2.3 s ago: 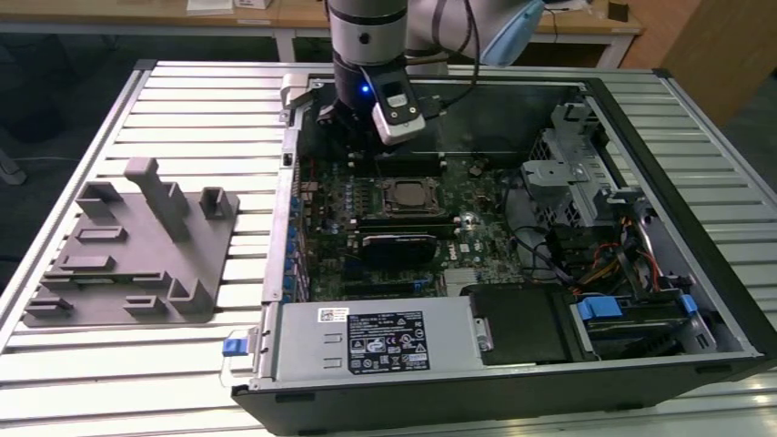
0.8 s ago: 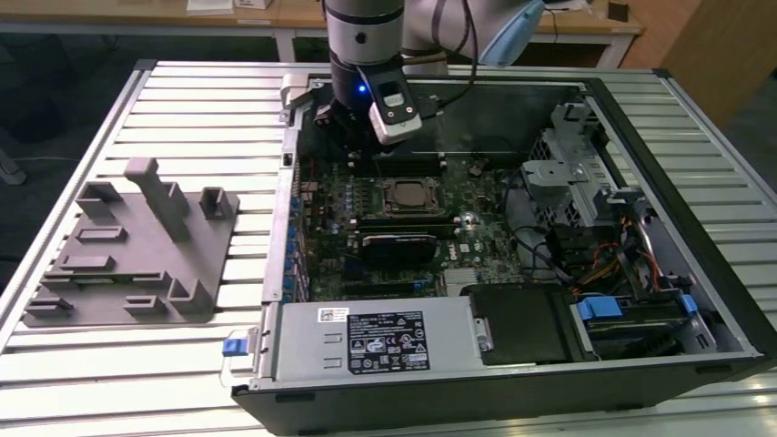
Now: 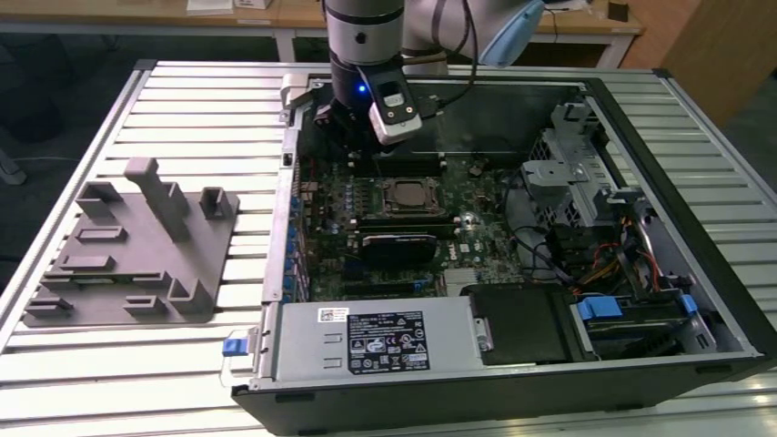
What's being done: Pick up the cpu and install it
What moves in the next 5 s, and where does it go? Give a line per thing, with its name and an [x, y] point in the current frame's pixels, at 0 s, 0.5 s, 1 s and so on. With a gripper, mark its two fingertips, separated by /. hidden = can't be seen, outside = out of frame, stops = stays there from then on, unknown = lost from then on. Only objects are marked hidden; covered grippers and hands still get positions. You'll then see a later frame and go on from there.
gripper: [367, 169]/[367, 169] [367, 168]/[367, 168] [367, 168]/[367, 168] [367, 167]/[366, 167] [366, 164]/[366, 164] [364, 162]/[364, 162] [363, 159]/[362, 159] [362, 156]/[361, 156] stops

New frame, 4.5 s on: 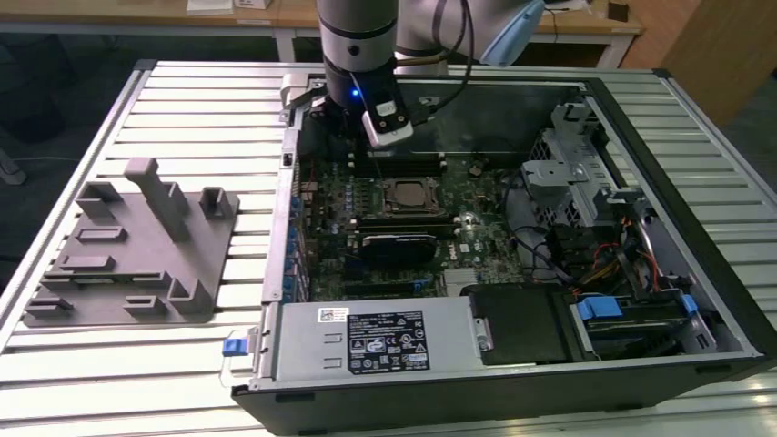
metal CPU socket lever: [375, 164] [375, 164] [376, 164] [379, 163] [382, 161] [393, 166] [403, 170] stops
gripper: [362, 153]/[361, 153] [362, 152]/[361, 152] [364, 152]/[364, 152] [367, 153]/[367, 153] [373, 154]/[373, 154] [381, 154]/[381, 154] [387, 154]/[387, 154] [388, 154]/[387, 154] [388, 155]/[388, 155] stops

